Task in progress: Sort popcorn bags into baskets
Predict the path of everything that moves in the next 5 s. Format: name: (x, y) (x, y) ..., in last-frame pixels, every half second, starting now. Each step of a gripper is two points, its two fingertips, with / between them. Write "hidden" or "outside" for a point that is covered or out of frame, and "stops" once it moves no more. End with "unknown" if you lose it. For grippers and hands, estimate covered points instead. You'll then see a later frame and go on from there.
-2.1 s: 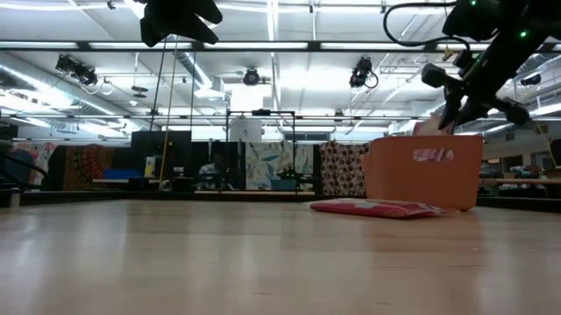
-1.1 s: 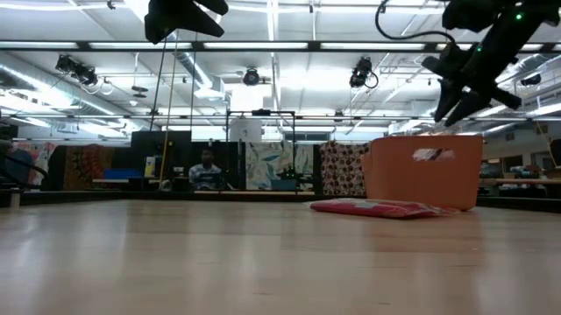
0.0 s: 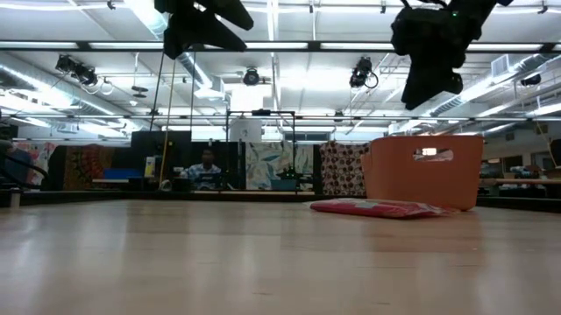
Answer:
red and white popcorn bag: (382, 208) (382, 208) (382, 208) (382, 208) (382, 208) (388, 210) (393, 212) (395, 213) (395, 213) stops
robot's left gripper: (246, 47)/(254, 26) (238, 31)/(243, 5) (208, 3)/outside (208, 2)/outside (208, 2)/outside (209, 2)/outside (212, 5)/outside (212, 5)/outside (216, 9)/outside stops
robot's right gripper: (404, 102)/(408, 109) (391, 170)/(395, 172) (390, 199)/(391, 197) (384, 196)/(378, 192) (386, 190)/(376, 189) (404, 197)/(396, 190) (385, 174)/(371, 176) (352, 143)/(345, 142) (389, 155)/(371, 157) (415, 202)/(394, 199) (405, 208)/(400, 207)

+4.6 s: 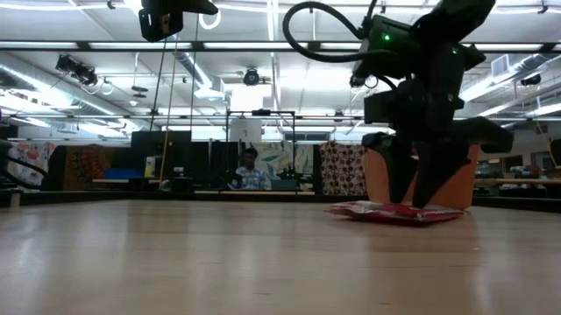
red and white popcorn bag: (395, 213) (396, 207) (382, 179) (348, 117) (375, 91) (393, 96) (411, 144) (418, 157) (421, 159) stops
robot's left gripper: (216, 10)/outside (216, 10)/outside (216, 10)/outside (216, 9)/outside (214, 7)/outside (225, 18)/outside (225, 29)/(224, 10) (222, 30)/(221, 11) (223, 32)/(223, 12) (196, 26)/(196, 8) (170, 49)/(170, 30)
robot's right gripper: (417, 208)/(396, 205) (403, 208)/(402, 208) (392, 173)/(392, 173) (343, 105)/(343, 105) (382, 88)/(382, 88) (400, 90)/(400, 90) (407, 134)/(407, 134) (430, 148)/(433, 148) (427, 148)/(442, 149) (425, 114)/(442, 119) (426, 87)/(441, 94)

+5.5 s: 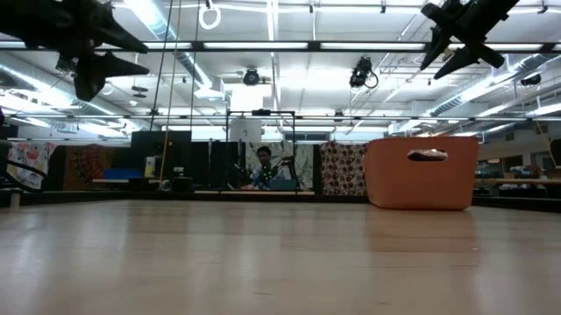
red and white popcorn bag: (423, 160) (423, 160) (423, 160) (423, 160) (426, 160) (434, 159) stops
orange plastic basket: (421, 172) (421, 172) (421, 172) (421, 172) (422, 172) (430, 171) (437, 171) (438, 171) (433, 171) (427, 171) (427, 171)
robot's left gripper: (150, 70)/(151, 51) (144, 79)/(145, 59) (145, 93)/(146, 72) (149, 91)/(148, 70) (148, 91)/(147, 70) (148, 89)/(147, 68) (149, 93)/(149, 73) (150, 87)/(149, 74) stops
robot's right gripper: (421, 71)/(434, 80) (410, 72)/(420, 85) (408, 86)/(417, 102) (403, 92)/(410, 109) (401, 97)/(405, 117) (403, 95)/(406, 113) (409, 101)/(410, 114) (410, 104)/(411, 114) (418, 128)/(415, 126) stops

